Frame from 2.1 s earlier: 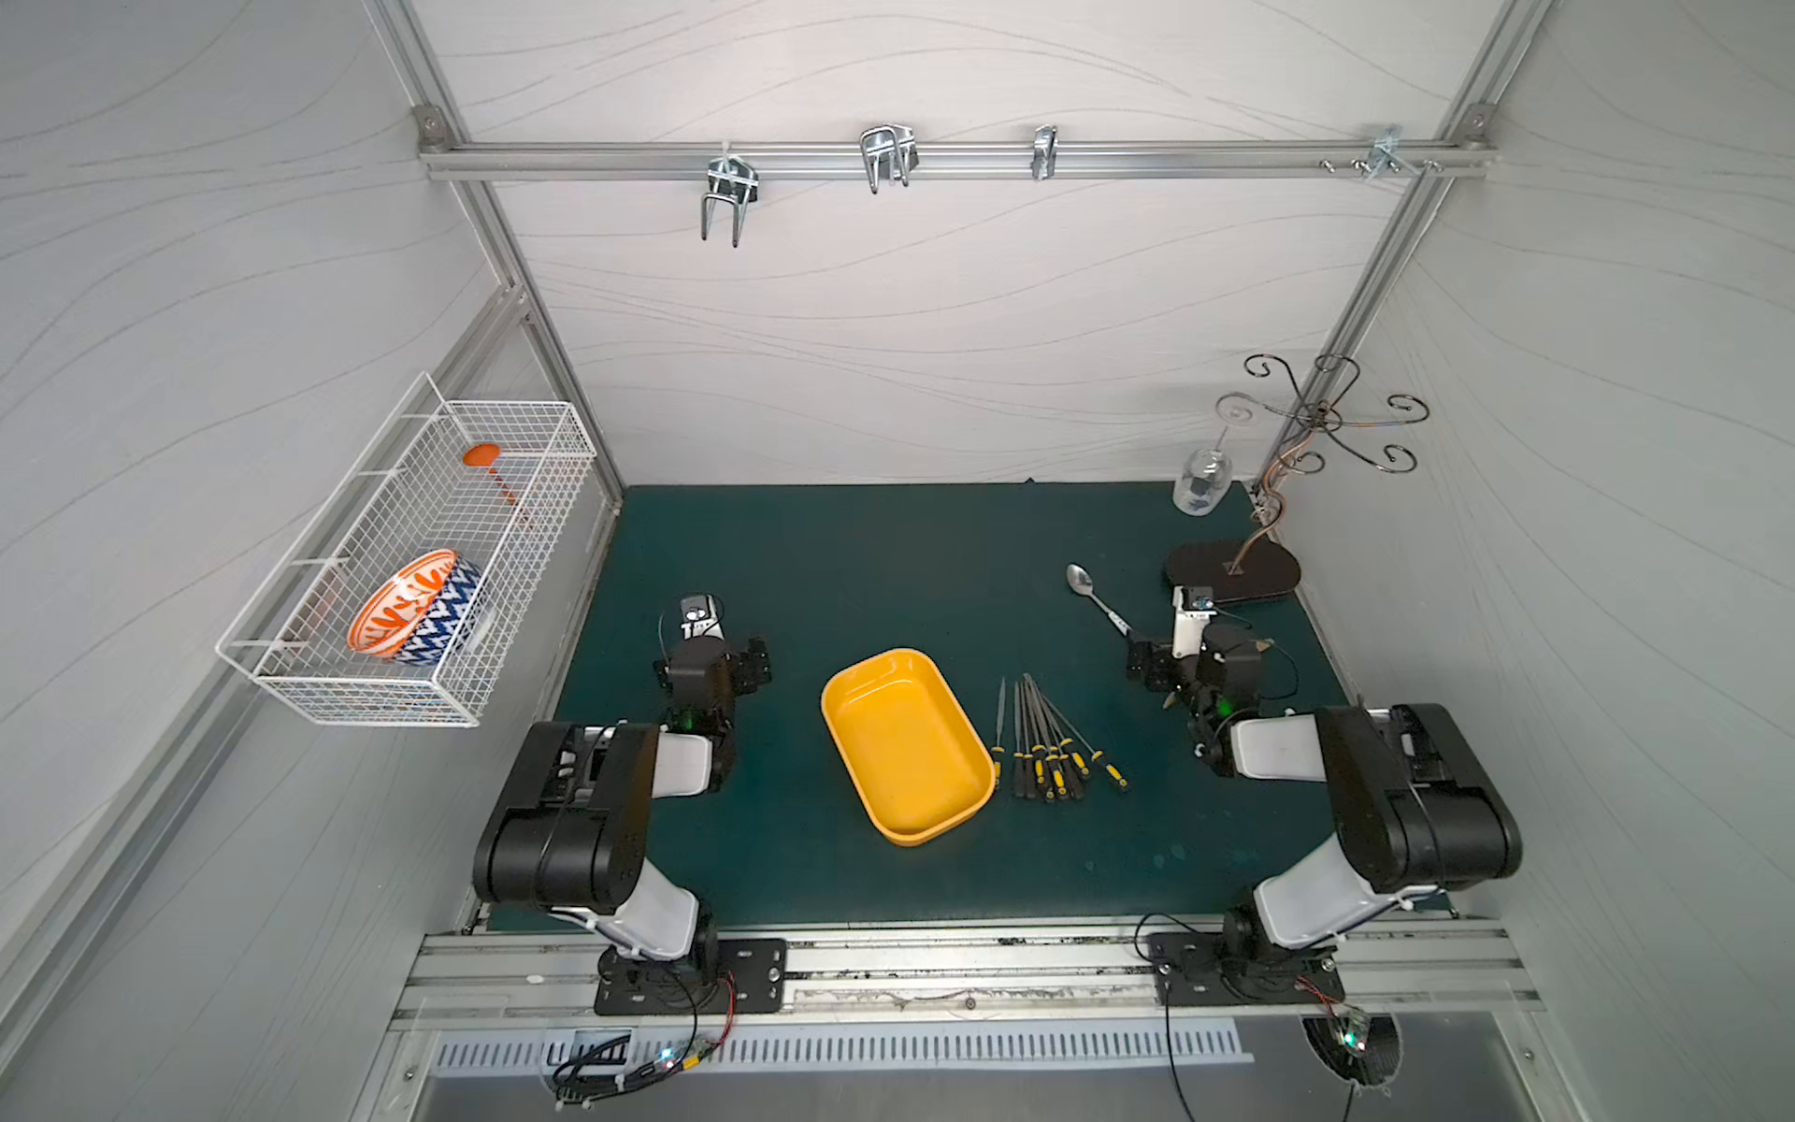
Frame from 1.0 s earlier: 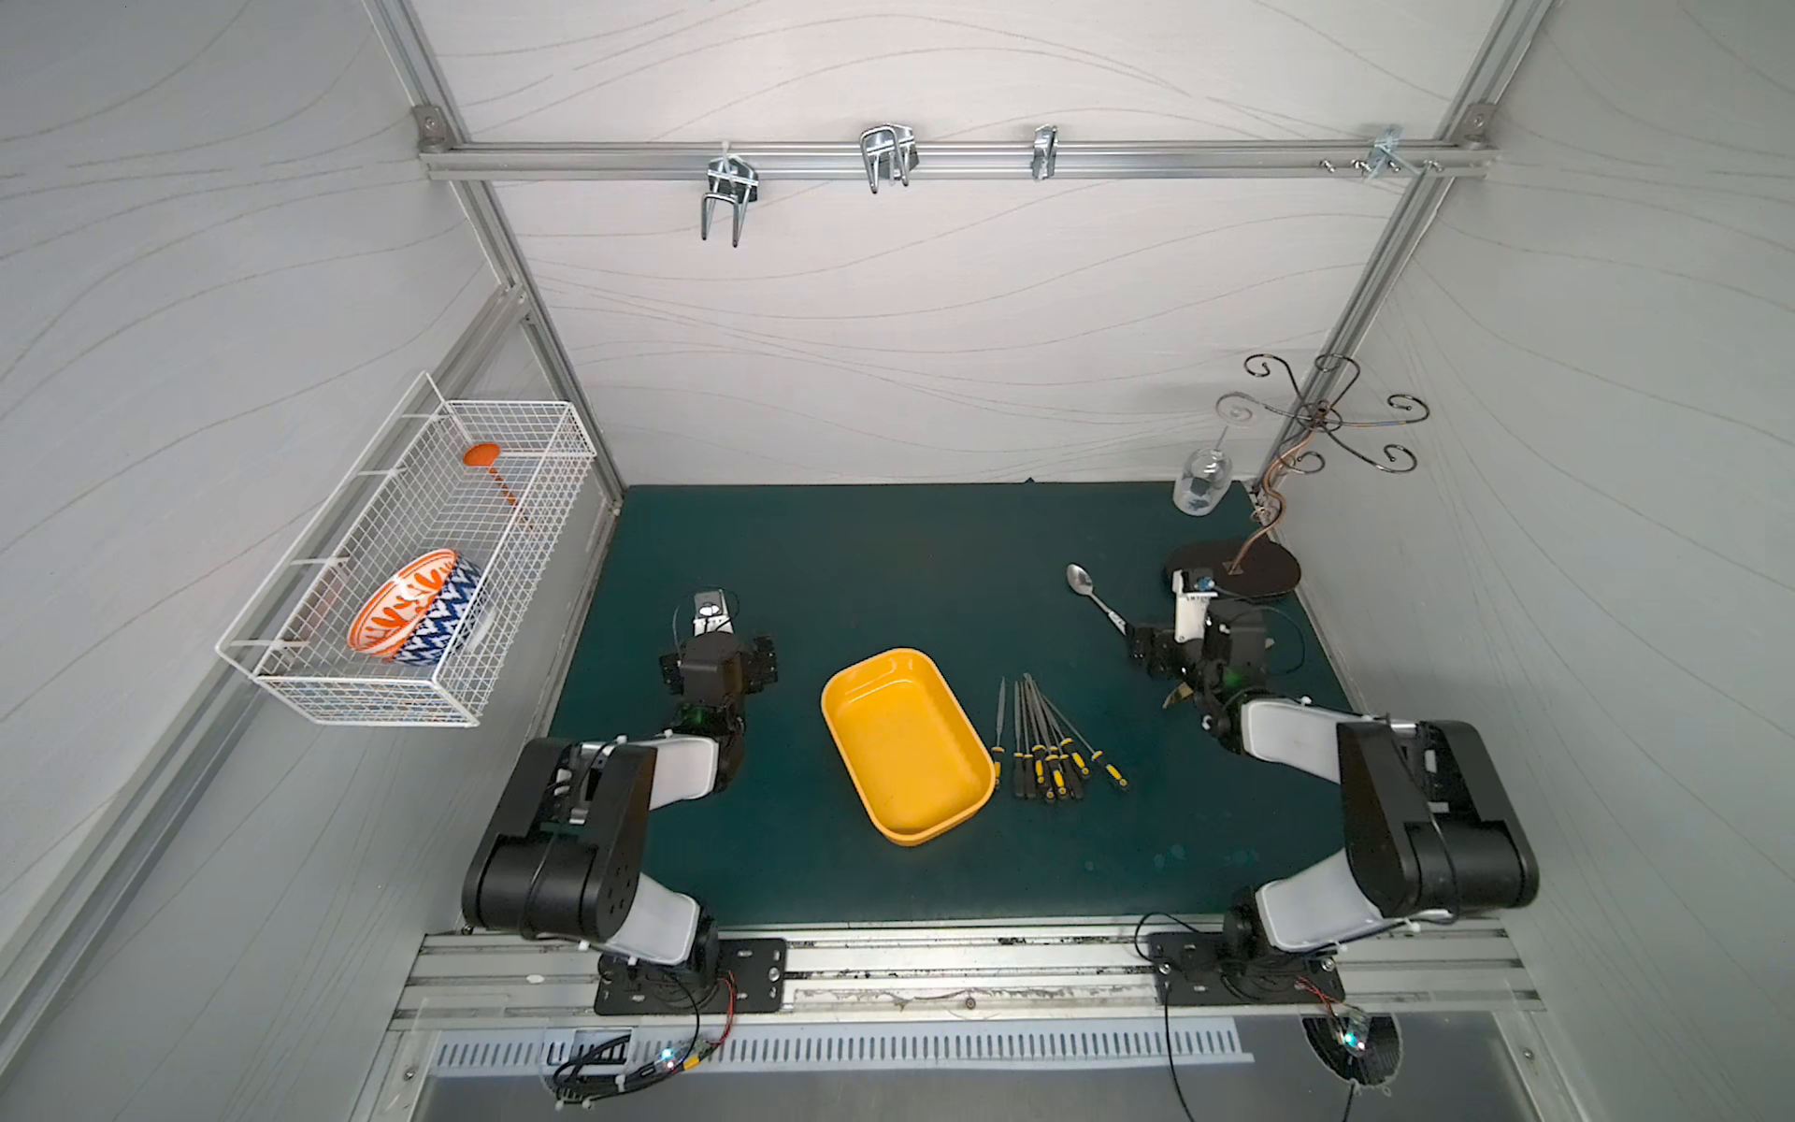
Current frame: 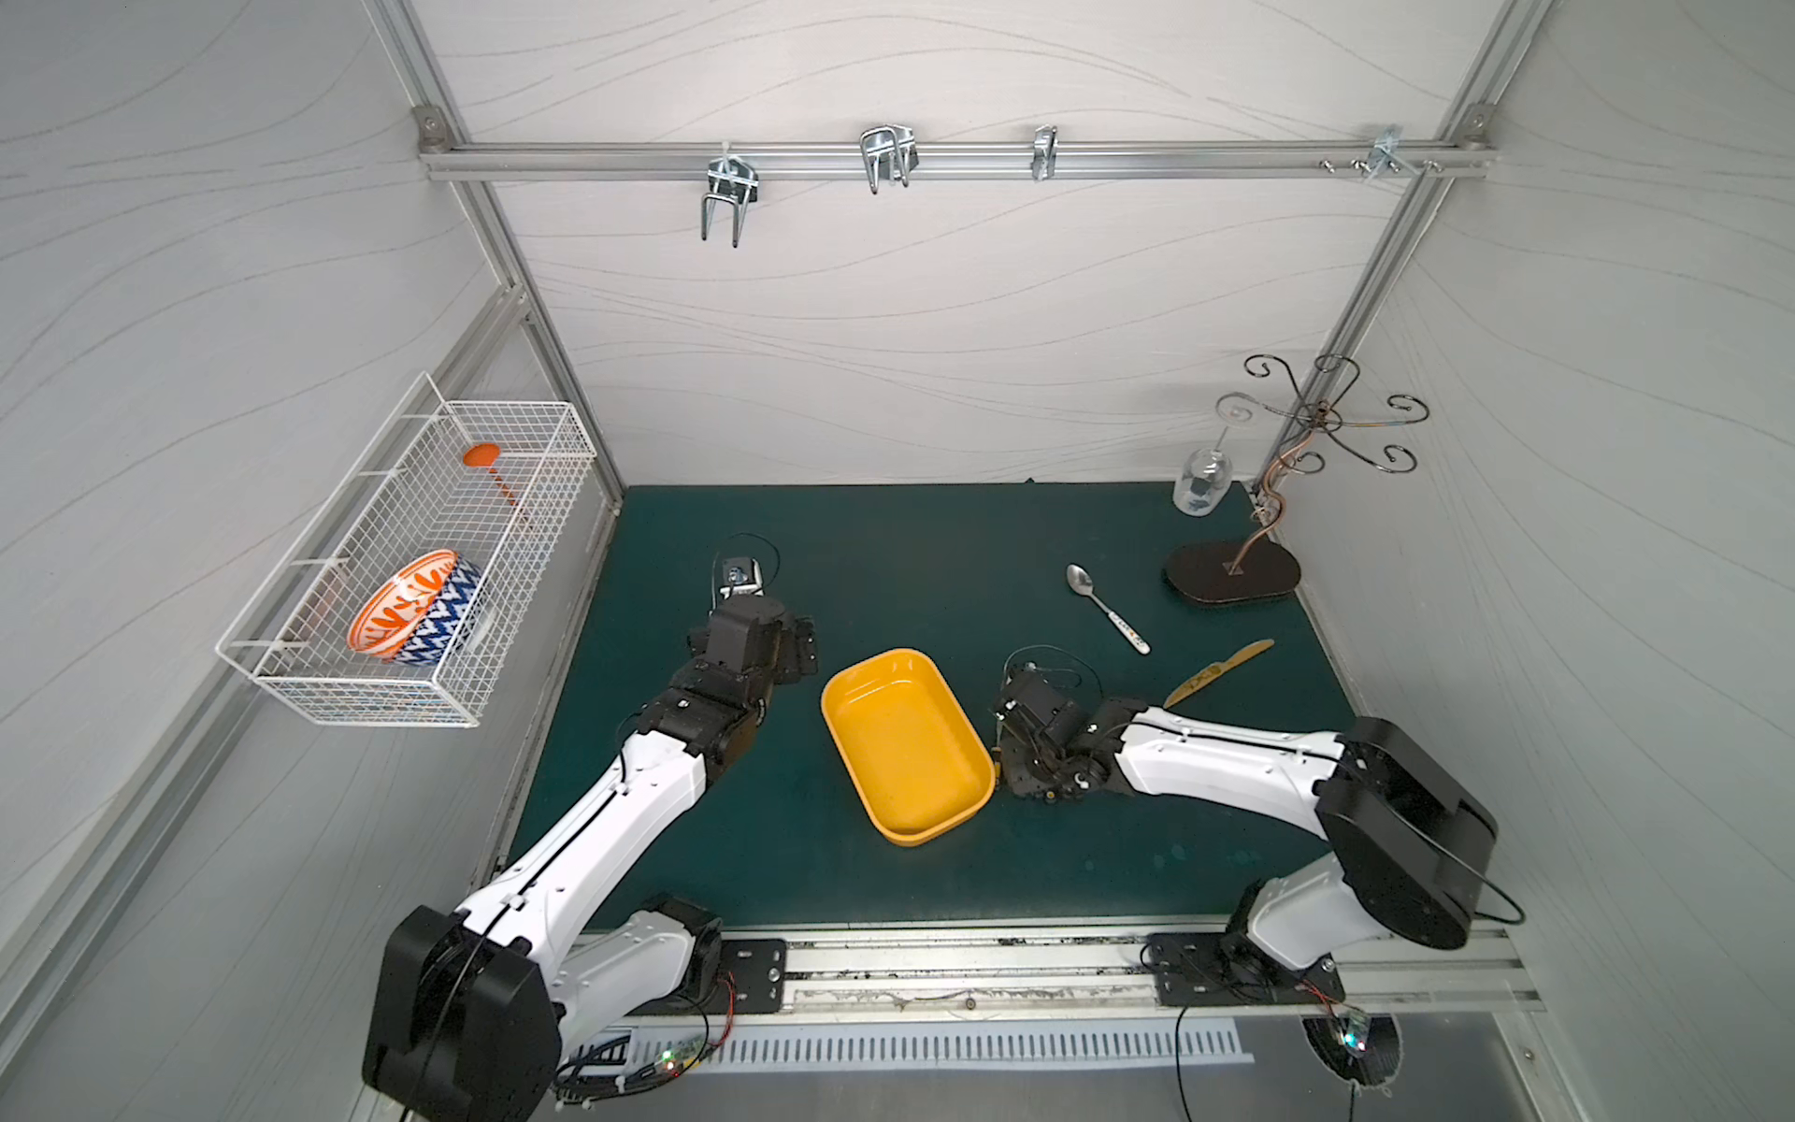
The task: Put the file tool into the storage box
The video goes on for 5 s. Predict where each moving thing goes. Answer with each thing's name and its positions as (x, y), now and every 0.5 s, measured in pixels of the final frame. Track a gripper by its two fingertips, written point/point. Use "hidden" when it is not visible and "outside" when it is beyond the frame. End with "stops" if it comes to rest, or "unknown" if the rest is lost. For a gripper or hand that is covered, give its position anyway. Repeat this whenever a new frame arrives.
file with black-yellow handle: hidden hidden hidden (987, 670) (938, 661) (898, 665) (893, 686) (918, 716) (921, 733) (925, 737) (937, 736)
left gripper: (813, 670)/(808, 626) (815, 674)/(812, 630) (828, 679)/(825, 633) (849, 683)/(846, 636) (880, 675)/(870, 632) (899, 676)/(890, 641) (898, 683)/(901, 668) (920, 716)/(927, 705) (920, 730)/(932, 719) (923, 730)/(938, 718) (939, 719)/(959, 702)
right gripper: (1013, 785)/(1038, 788) (1008, 785)/(1028, 786) (1002, 760)/(1013, 755) (994, 718)/(994, 703) (948, 701)/(943, 686) (914, 706)/(906, 689) (936, 713)/(921, 685) (991, 705)/(974, 677) (1005, 707)/(991, 679) stops

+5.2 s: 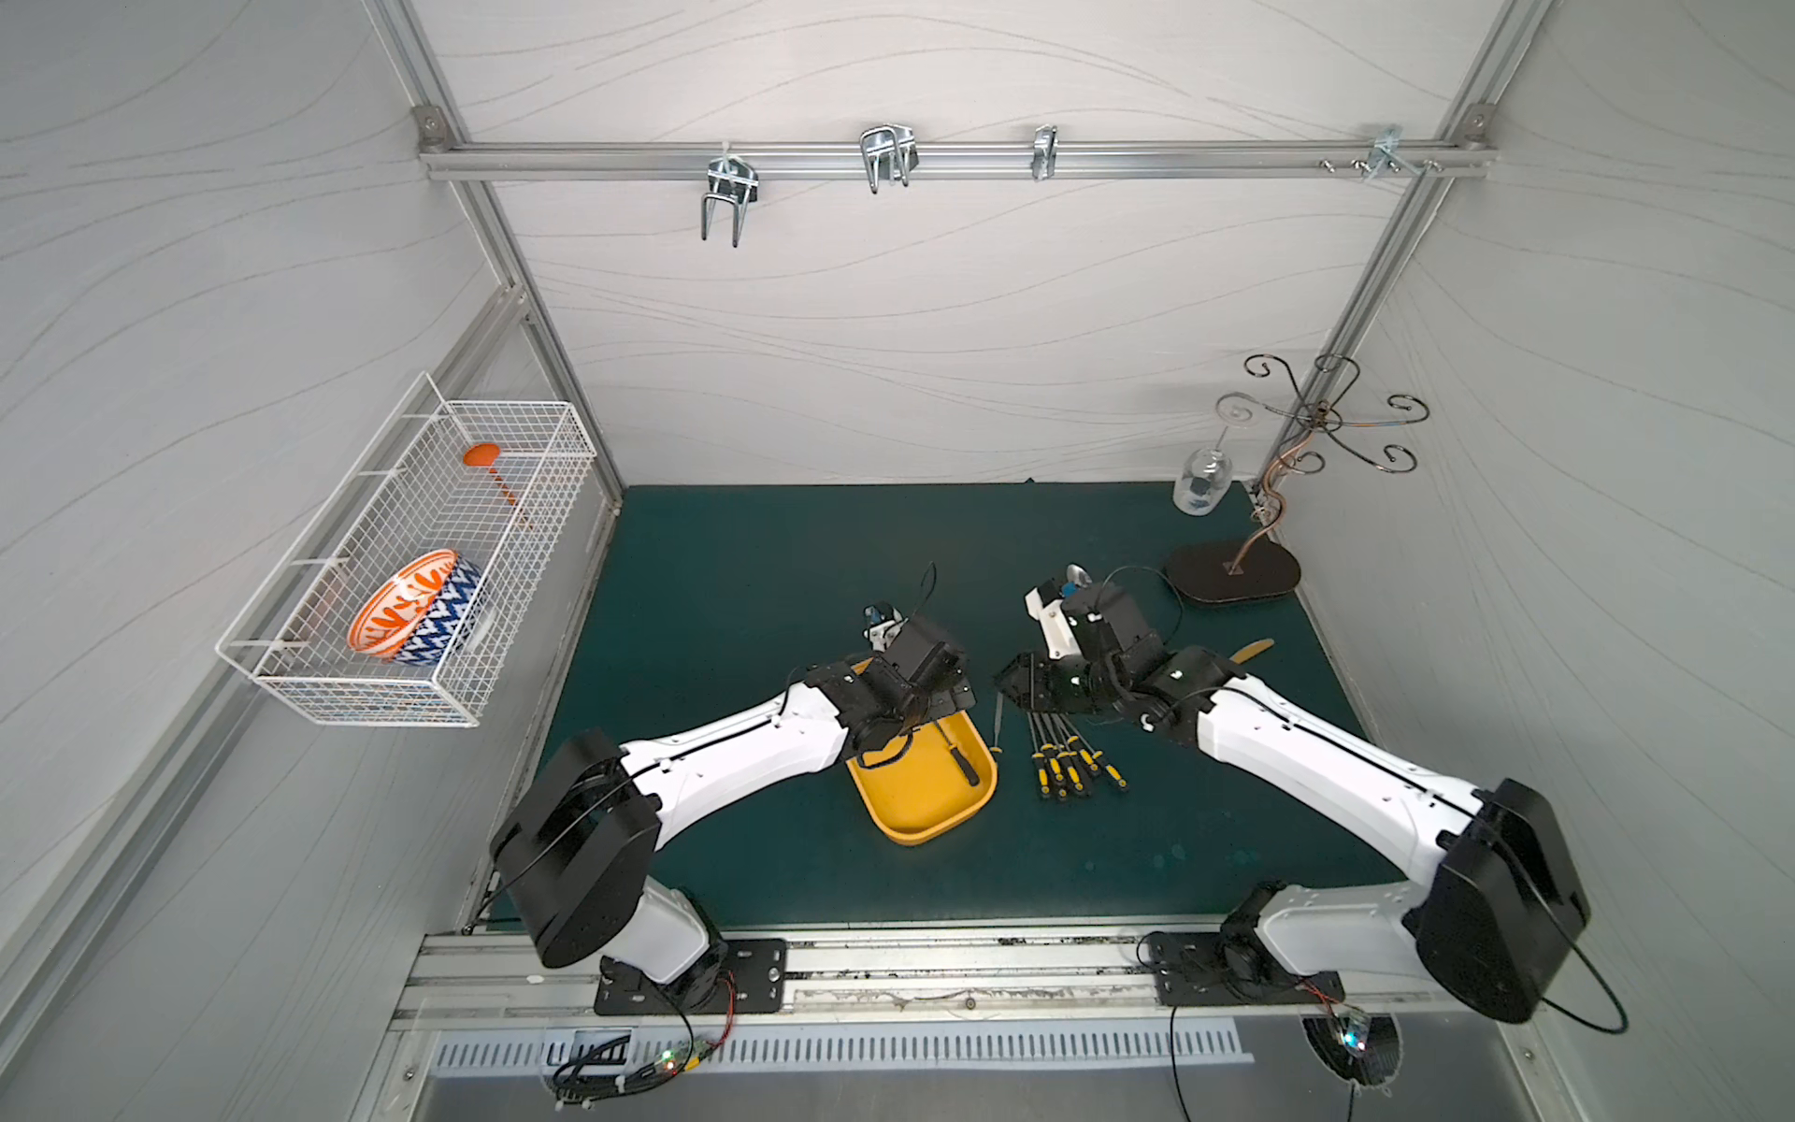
left gripper: (945, 715)/(968, 696) (903, 718)/(926, 696) (881, 755)/(909, 729) (869, 759)/(899, 740) (857, 764)/(890, 750) (851, 761)/(885, 751) (848, 754)/(882, 746) (845, 746)/(879, 740) (839, 735)/(871, 728) (830, 721)/(860, 711) (829, 719)/(854, 708)
right gripper: (1010, 704)/(996, 676) (1004, 701)/(990, 673) (1004, 701)/(990, 673) (1004, 701)/(990, 673) (1004, 701)/(990, 673) (1006, 706)/(992, 679) (1009, 715)/(995, 688) (1011, 723)/(997, 698) (1006, 739)/(1000, 721) (996, 761)/(1003, 754) (1008, 759)/(1012, 753)

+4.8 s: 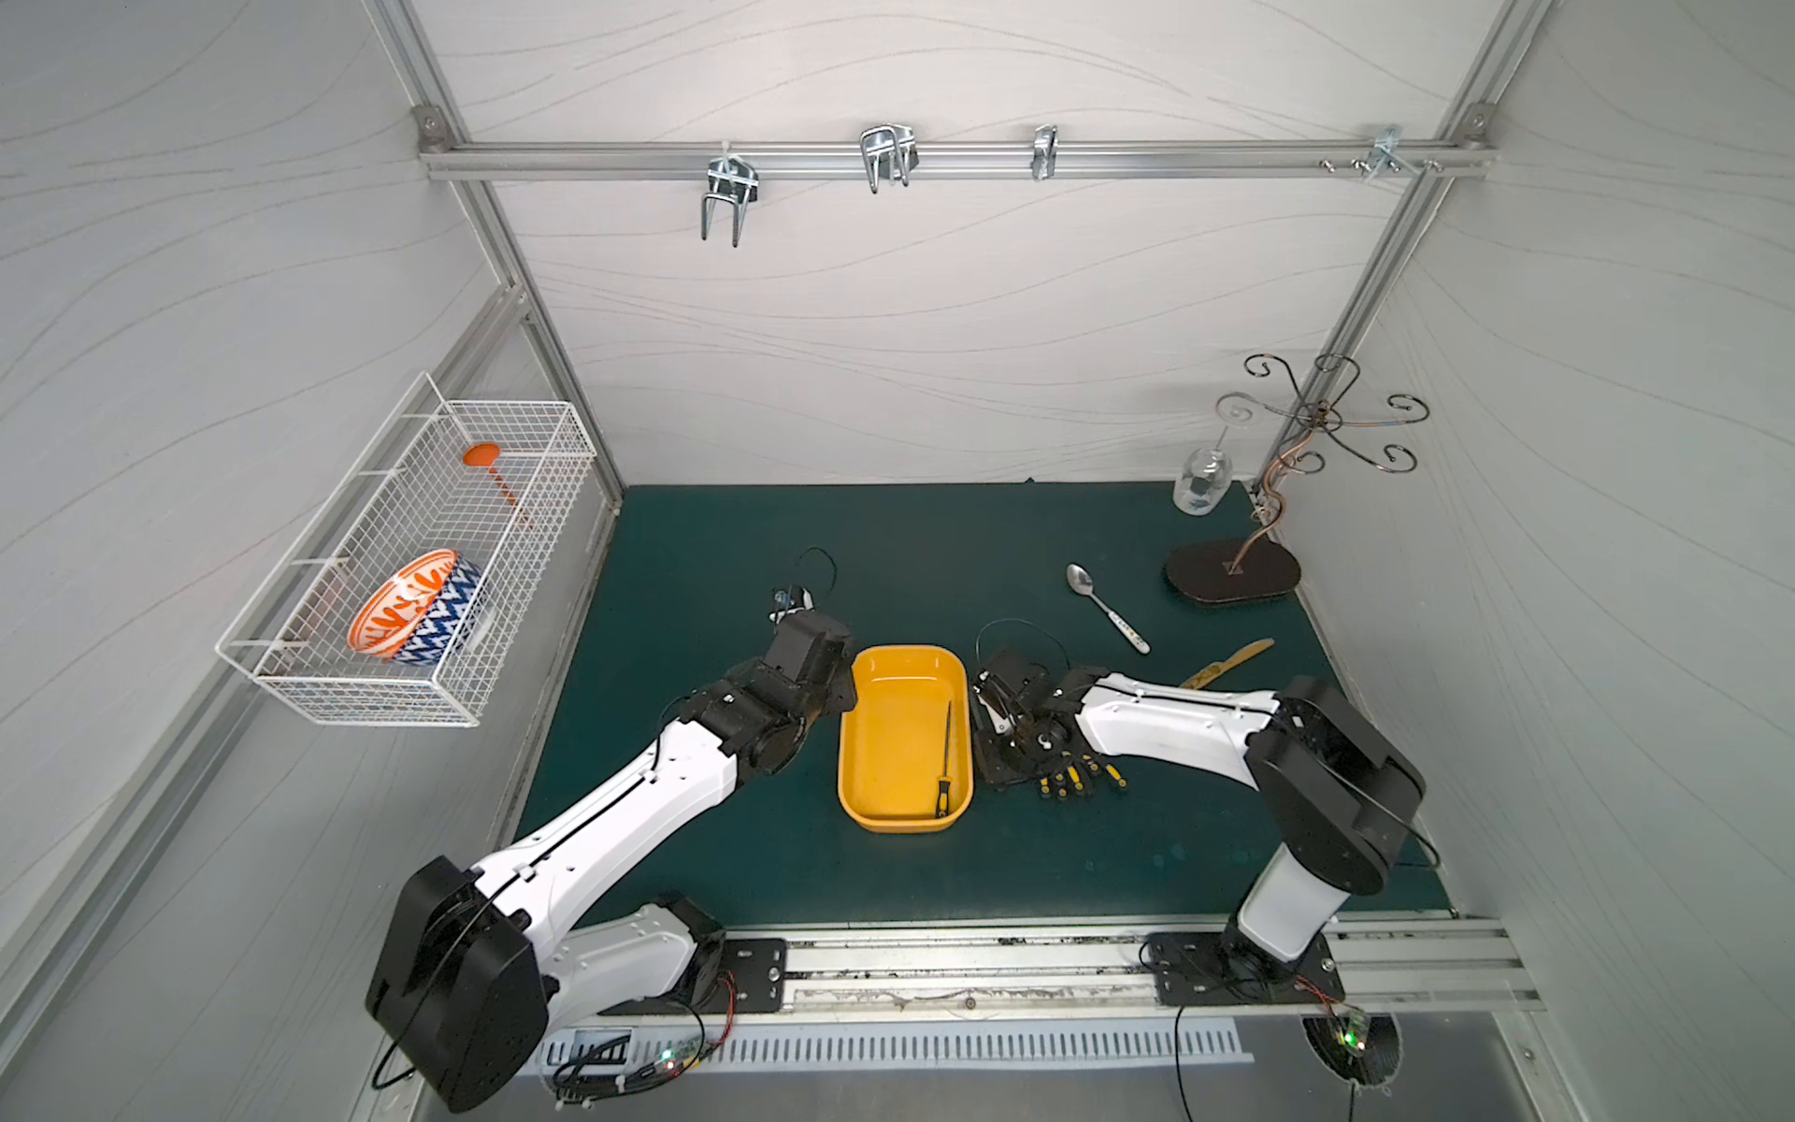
file with black-yellow handle: hidden (1004, 696) (929, 681) (889, 704) (895, 728) (920, 740) stops
file with black-yellow handle: (1035, 738) (1035, 738) (1035, 738) (1035, 738) (1035, 738) (1035, 738) (1035, 738) (1035, 738) (1020, 720) (996, 690) (942, 696)
left gripper: (825, 712)/(853, 701) (845, 721)/(863, 701) (885, 703)/(892, 659) (891, 707)/(897, 674) (899, 719)/(902, 700) (918, 726)/(922, 703) (921, 729)/(927, 697) (920, 729)/(926, 696) (926, 722)/(934, 689) (937, 710)/(948, 679) (945, 701)/(954, 673)
right gripper: (990, 774)/(1004, 774) (1012, 737)/(1006, 725) (943, 729)/(937, 714) (916, 739)/(906, 721) (955, 734)/(938, 714) (1014, 746)/(996, 730) (1053, 760)/(1031, 753) (1054, 769)/(1035, 766) (1037, 756)/(1025, 749) (1013, 729)/(1004, 715) (951, 738)/(945, 724)

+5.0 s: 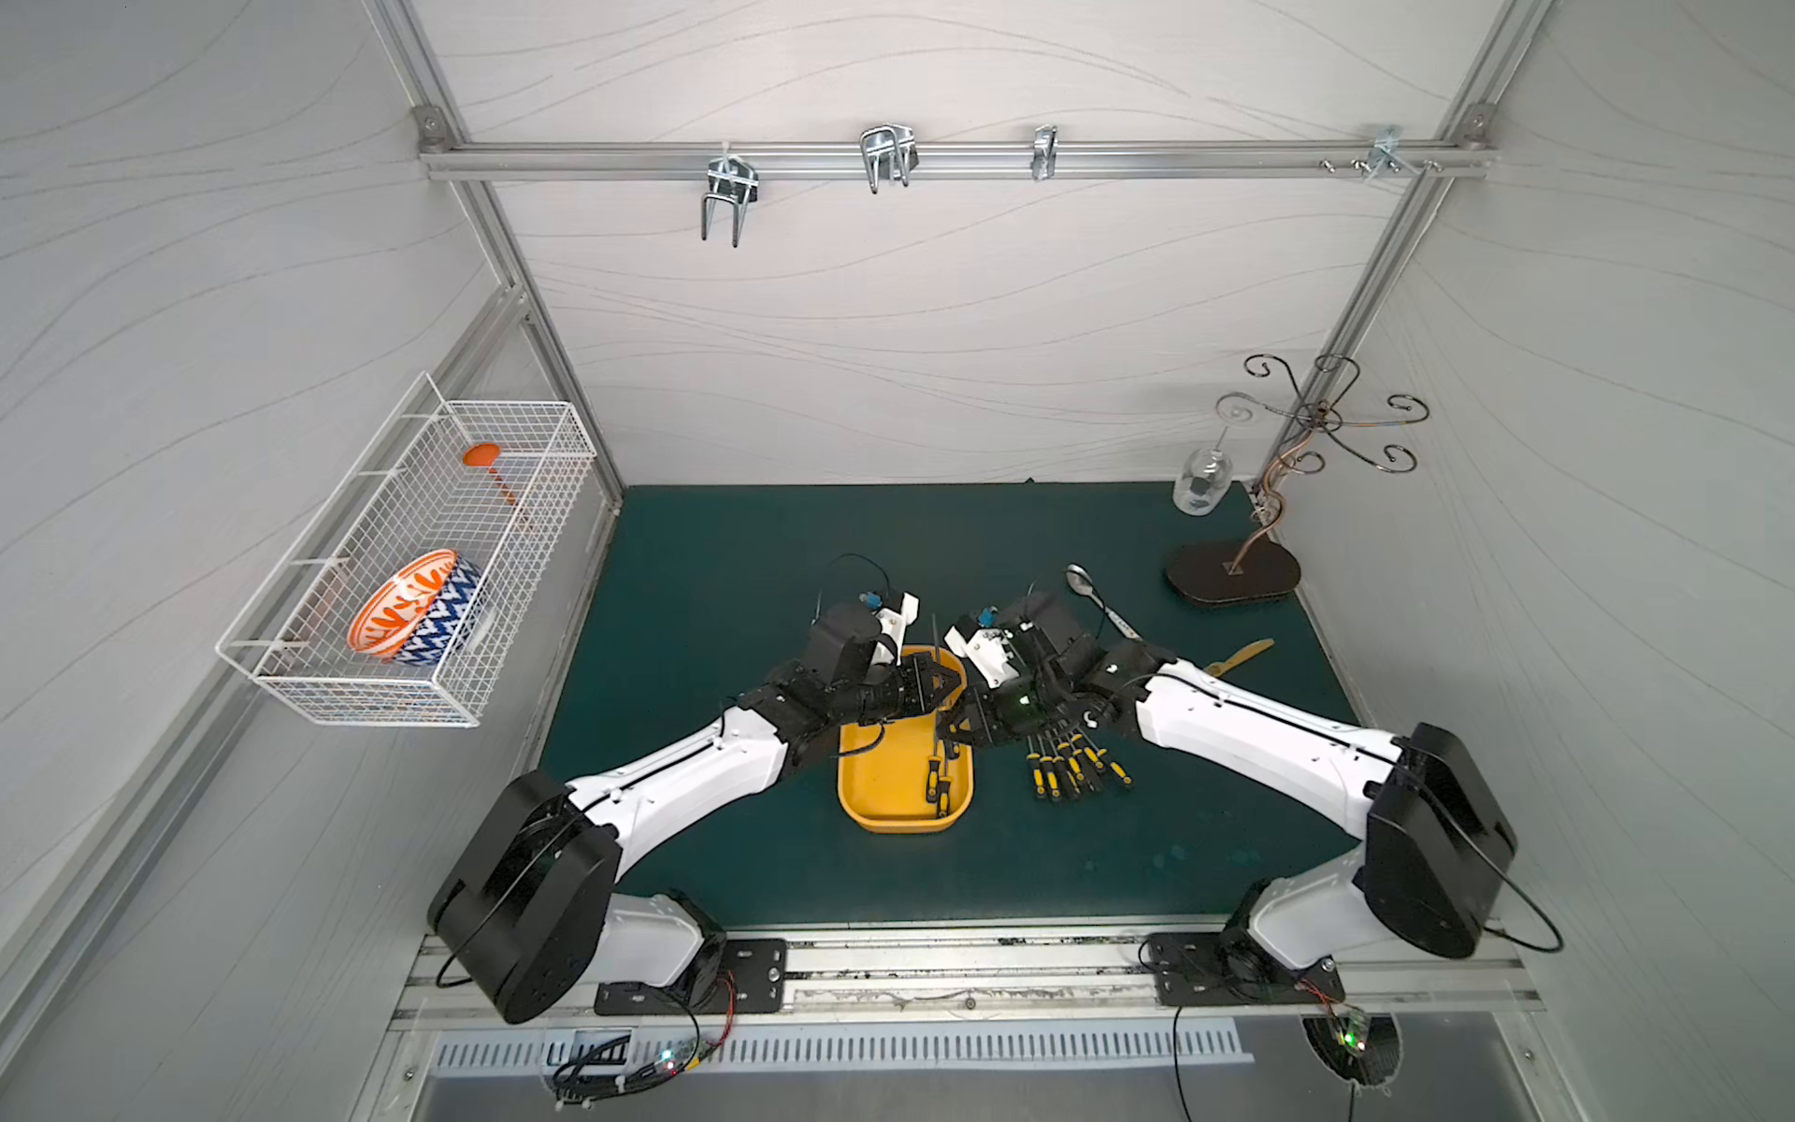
file with black-yellow handle: (942, 696) (909, 715) (912, 741) stops
left gripper: (945, 701)/(954, 673) (912, 718)/(914, 698) (912, 738)/(917, 721) (916, 738)/(925, 704) (914, 721)/(923, 682) stops
right gripper: (951, 738)/(945, 724) (965, 724)/(948, 704) (996, 729)/(982, 710) (1020, 743)/(1001, 729) (1047, 770)/(1024, 762) (1052, 788)/(1026, 783) (1053, 800)/(1025, 795) (1056, 802)/(1028, 799) (1055, 802)/(1027, 799) (1059, 801)/(1032, 795) (1062, 794)/(1037, 785)

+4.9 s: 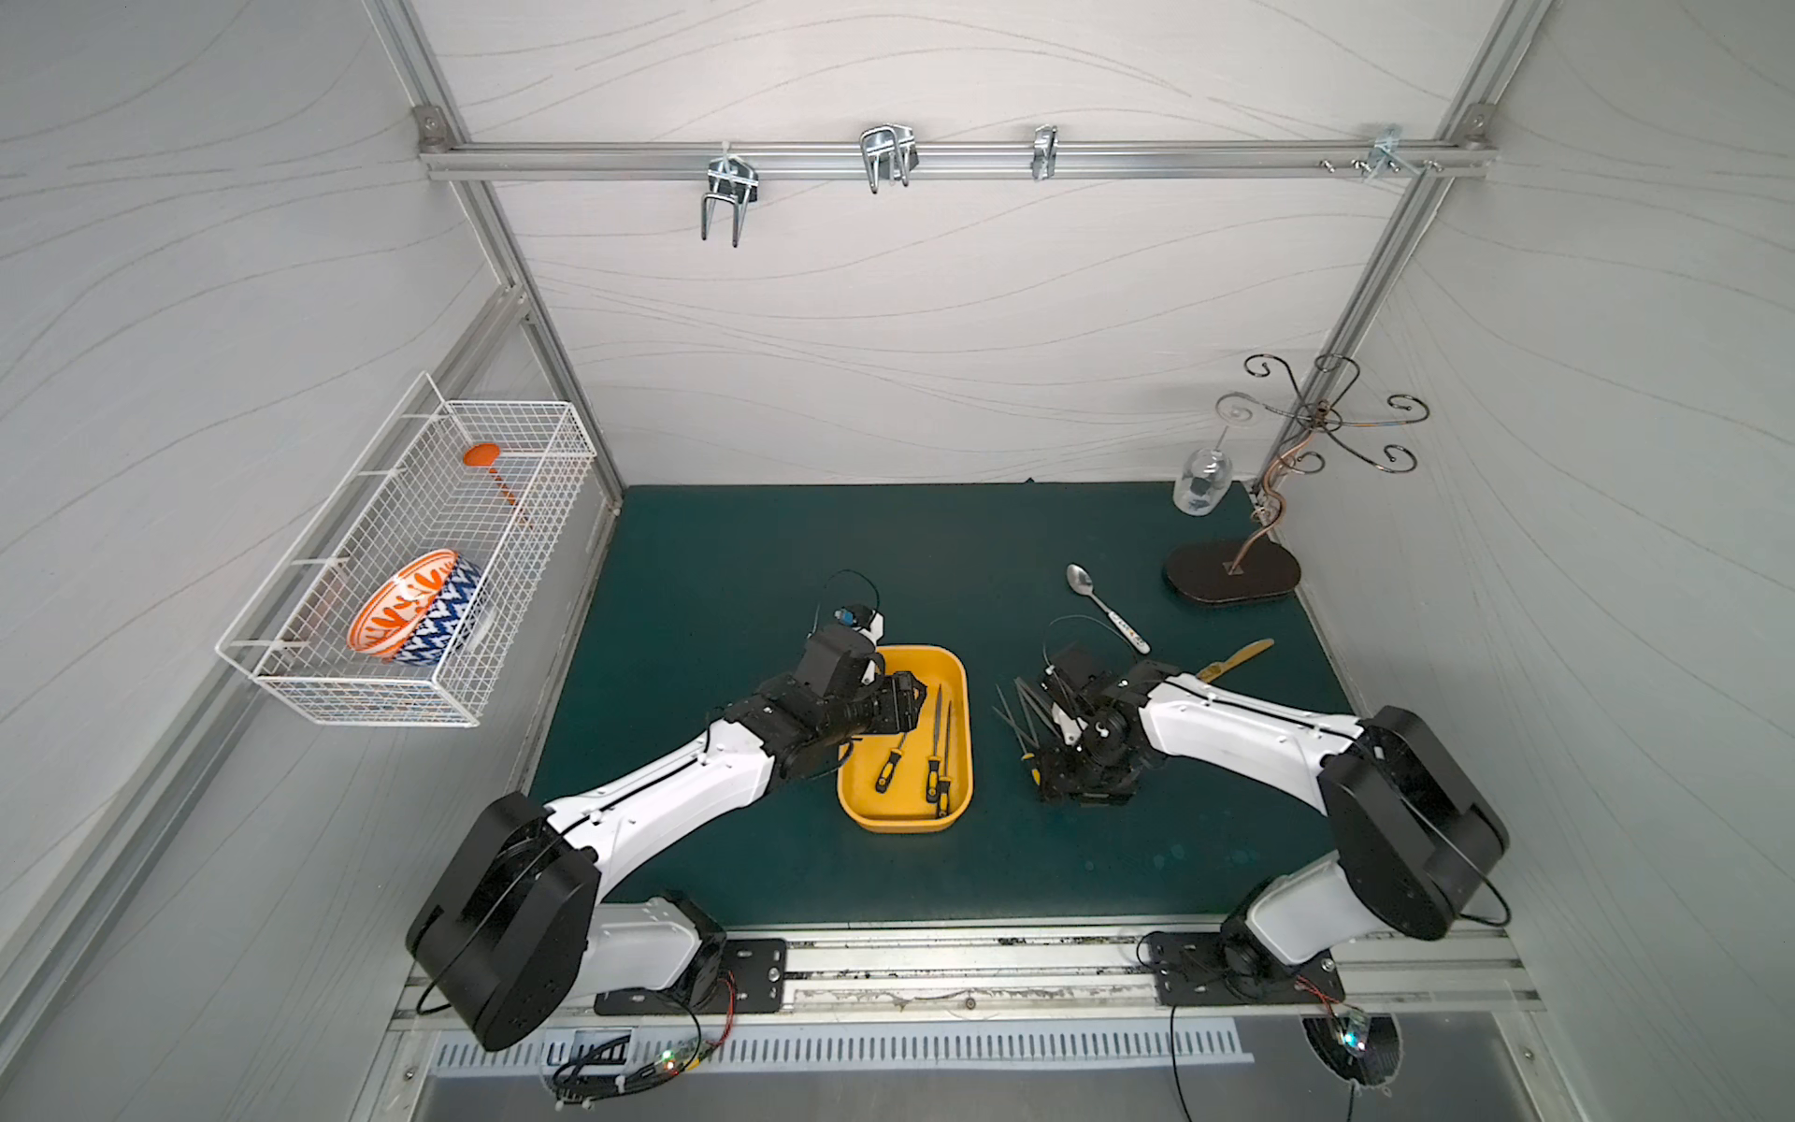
file with black-yellow handle: (1024, 749) (1027, 749) (1029, 746) hidden hidden (996, 676) (933, 673) (931, 673) (934, 681) (921, 742) (925, 757)
right gripper: (1066, 797)/(1041, 788) (1049, 783)/(1024, 771) (1034, 788)/(1010, 780) (1032, 784)/(1014, 778) (1028, 770)/(1015, 763) (1006, 735)/(1000, 721) (947, 737)/(941, 723) (942, 738)/(937, 724) (948, 746)/(937, 726) (964, 728)/(947, 711) (1028, 742)/(1011, 728)

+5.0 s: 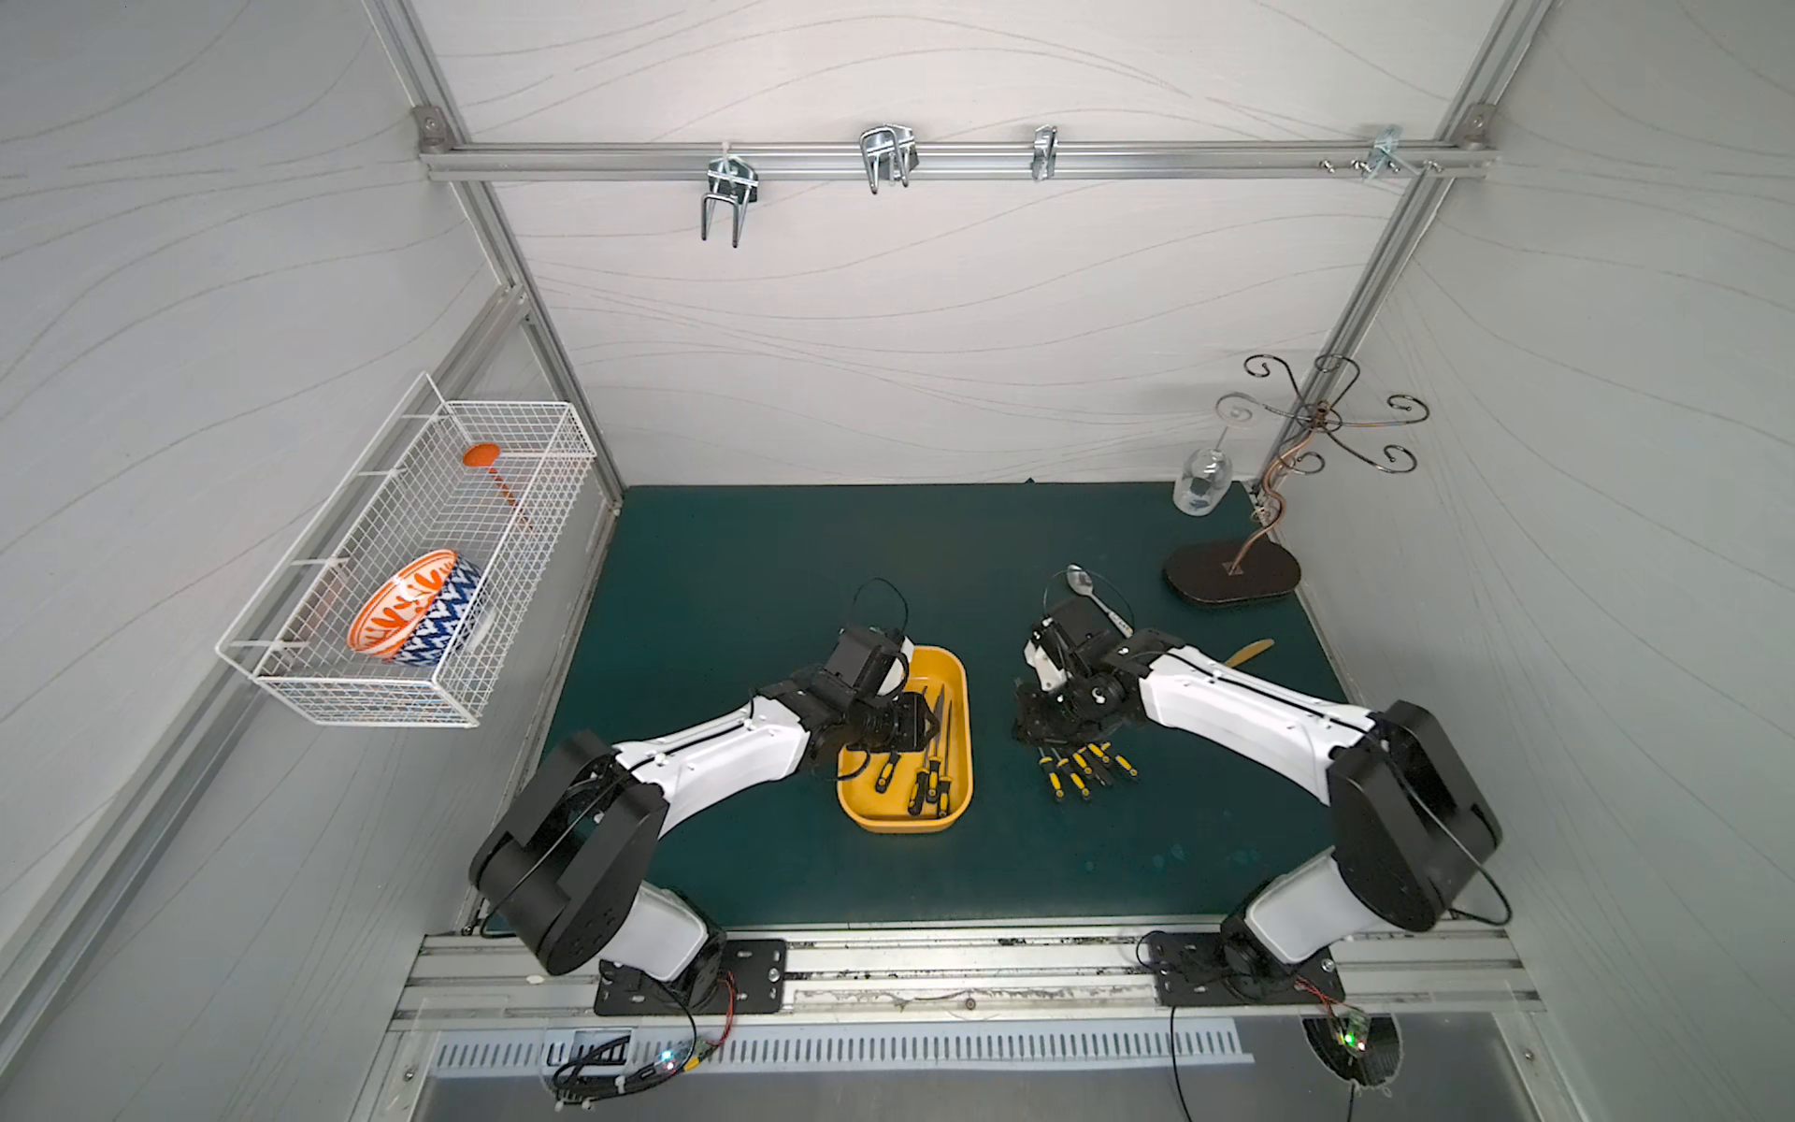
file with black-yellow handle: (1041, 743) (1041, 743) (1037, 741) (975, 710) (941, 709) (941, 713) (946, 731) stops
file with black-yellow handle: (1057, 743) (1057, 743) (1057, 743) (1057, 743) (1057, 743) (1057, 743) (1057, 743) (1057, 743) hidden (994, 696) (937, 707)
left gripper: (923, 743)/(928, 710) (929, 739)/(937, 707) (935, 734)/(947, 703) (945, 720)/(961, 692) (943, 712)/(955, 689) (936, 713)/(947, 692) (929, 731)/(938, 704) (926, 741)/(934, 710) (926, 741)/(934, 710) (937, 734)/(951, 706) (942, 721)/(959, 693)
right gripper: (1032, 743)/(1015, 729) (1041, 765)/(1022, 755) (1045, 783)/(1026, 776) (984, 750)/(976, 736) (955, 750)/(944, 735) (984, 752)/(969, 737) (1045, 759)/(1025, 749) (1082, 777)/(1058, 771) (1072, 787)/(1052, 782) (1009, 755)/(1000, 741) (954, 760)/(945, 746)

